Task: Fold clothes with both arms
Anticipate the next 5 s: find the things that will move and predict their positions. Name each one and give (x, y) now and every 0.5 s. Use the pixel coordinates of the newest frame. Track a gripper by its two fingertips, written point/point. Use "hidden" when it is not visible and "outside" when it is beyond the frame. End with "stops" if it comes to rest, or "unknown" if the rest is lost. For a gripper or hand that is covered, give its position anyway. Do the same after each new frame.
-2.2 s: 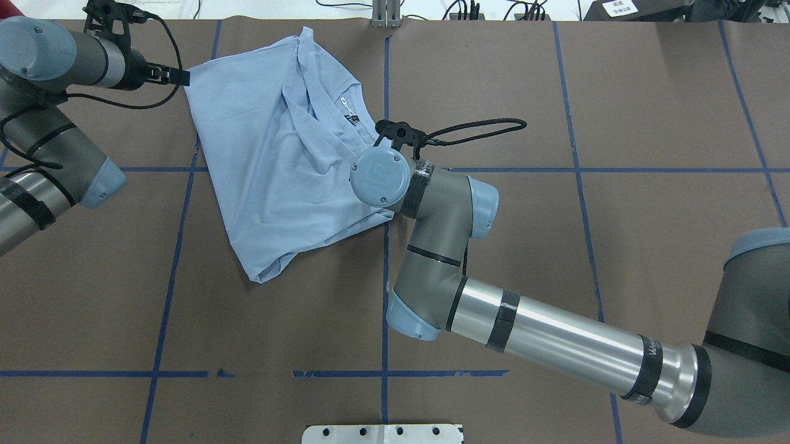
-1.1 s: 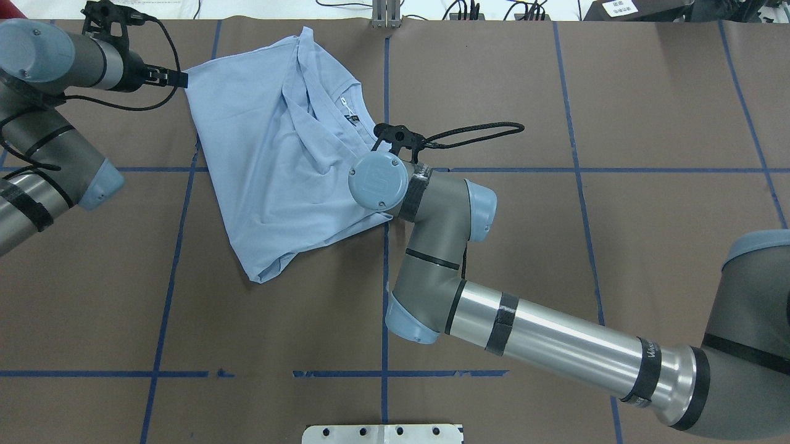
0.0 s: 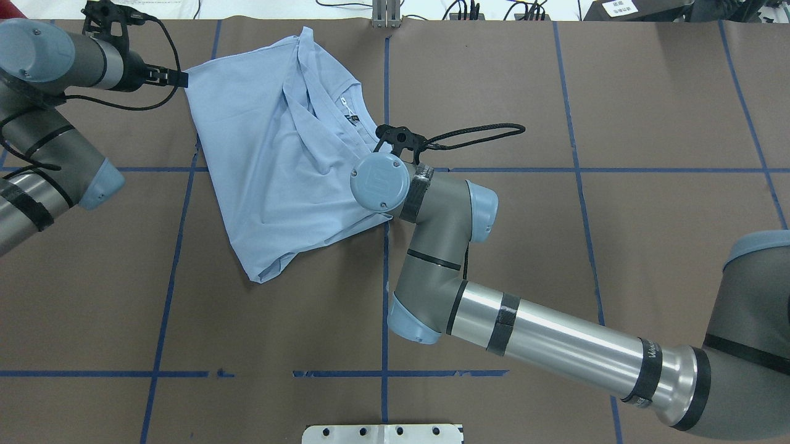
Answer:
light blue shirt: (286, 157) (299, 163) (340, 188) (363, 212) (375, 229) stops
robot's left gripper: (144, 75)/(186, 82) (145, 75)/(187, 82) (147, 76)/(188, 83) (153, 74)/(194, 81) (178, 97)/(218, 99) (211, 212)/(250, 206) (248, 320)/(280, 303) (282, 346)/(306, 328) (290, 348)/(313, 331) (302, 339)/(305, 337) (306, 338)/(307, 338)
robot's right gripper: (391, 193)/(392, 193) (403, 193)/(404, 193) (448, 231)/(448, 231) (459, 304)/(460, 305) (448, 319)/(474, 327) (444, 314)/(489, 329) (446, 301)/(492, 317) (447, 299)/(492, 316) (447, 299)/(492, 315) (446, 299)/(488, 319) (441, 300)/(483, 322)

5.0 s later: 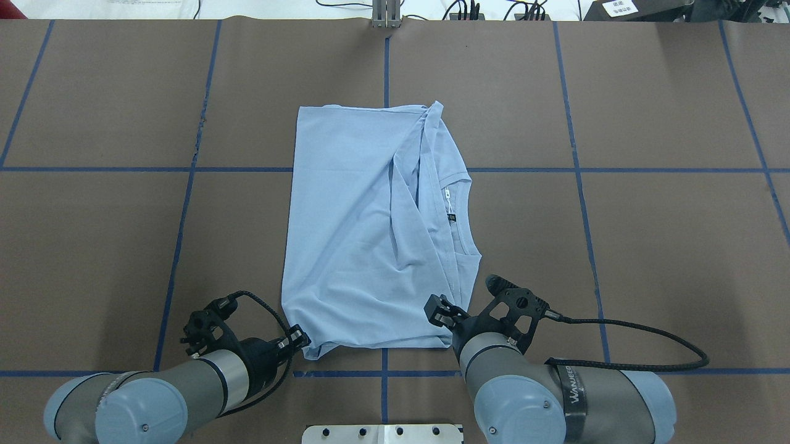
light blue shirt: (375, 231) (376, 231) (377, 231) (378, 231) (378, 231) (378, 231) (378, 231) (378, 231) (378, 231) (380, 242) (383, 263)
robot's right gripper: (442, 301)/(484, 322) (444, 306)/(481, 325) (443, 307)/(472, 322) (445, 305)/(470, 317) (443, 307)/(469, 320) (445, 310)/(464, 320) (445, 312)/(465, 322) (445, 313)/(466, 324) (447, 315)/(460, 321) (450, 314)/(452, 315) (460, 313)/(461, 313)

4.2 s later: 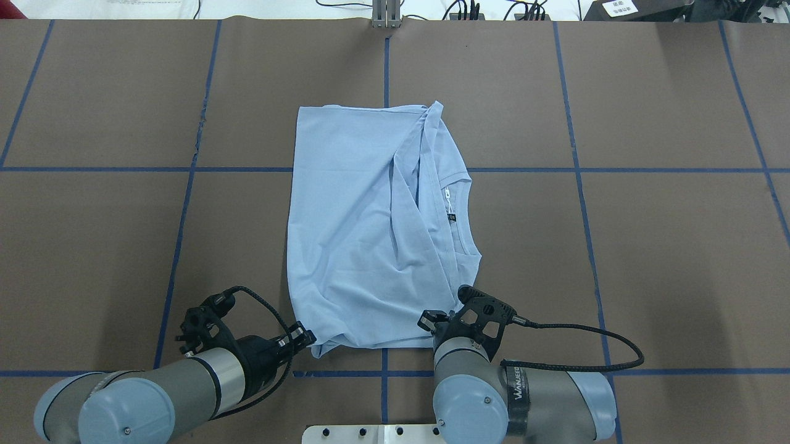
light blue shirt: (378, 231) (381, 251) (385, 271) (386, 278) (379, 251) (378, 238) (378, 227) (379, 223) stops
robot's left gripper: (312, 336)/(313, 335) (313, 337)/(313, 336) (296, 355)/(297, 354) (292, 325)/(293, 325) (296, 235)/(297, 235) (297, 175)/(298, 174) (297, 160)/(298, 160) (296, 161)/(297, 160) (296, 159)/(298, 158) (271, 163)/(308, 156) (263, 163)/(307, 155)
robot's right gripper: (451, 316)/(454, 317) (449, 311)/(450, 312) (478, 321)/(480, 323) (478, 307)/(480, 308) (450, 228)/(451, 229) (432, 178)/(433, 179) (434, 169)/(435, 170) (441, 165)/(442, 166) (433, 155)/(453, 164) (398, 172)/(441, 186) (386, 207)/(430, 213)

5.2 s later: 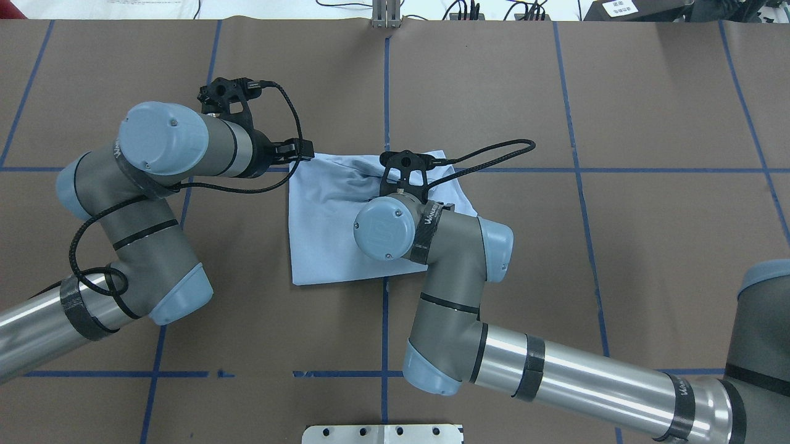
robot's left gripper: (263, 163)/(307, 155) (263, 163)/(307, 156) (264, 165)/(308, 158) (280, 176)/(323, 170) (296, 185)/(338, 181) (280, 162)/(321, 157) (259, 138)/(300, 135) (232, 132)/(278, 134) (85, 116)/(142, 132) outside outside
robot's right gripper: (393, 204)/(436, 208) (426, 170)/(468, 171) (448, 118)/(490, 119) (446, 96)/(488, 101) (445, 95)/(487, 99) (446, 95)/(489, 100) (446, 101)/(489, 105) (496, 103)/(541, 102) (661, 93)/(711, 80) outside outside

